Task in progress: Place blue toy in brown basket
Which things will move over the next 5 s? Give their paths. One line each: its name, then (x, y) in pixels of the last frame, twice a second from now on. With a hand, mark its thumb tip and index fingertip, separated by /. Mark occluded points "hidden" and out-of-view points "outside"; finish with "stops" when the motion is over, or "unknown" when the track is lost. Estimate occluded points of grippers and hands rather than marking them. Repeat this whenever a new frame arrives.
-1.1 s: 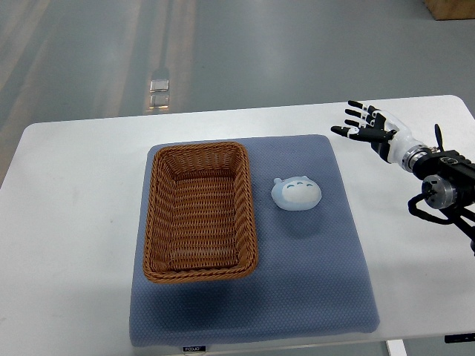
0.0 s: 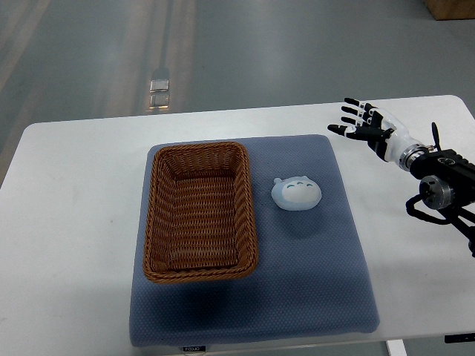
blue plush toy: (296, 194) (296, 194) (296, 194) (296, 194) (296, 194) (295, 194) (265, 180) (226, 163) (204, 174) (195, 202) (194, 208)
five-fingered robot hand: (329, 128)/(345, 100) (318, 136)/(329, 99) (307, 153)/(302, 108) (307, 186)/(281, 141) (306, 203)/(275, 168) (302, 208)/(275, 181) (269, 192)/(246, 168) (228, 171)/(210, 148) (213, 167)/(190, 135) (216, 176)/(180, 128) (271, 148)/(263, 111)

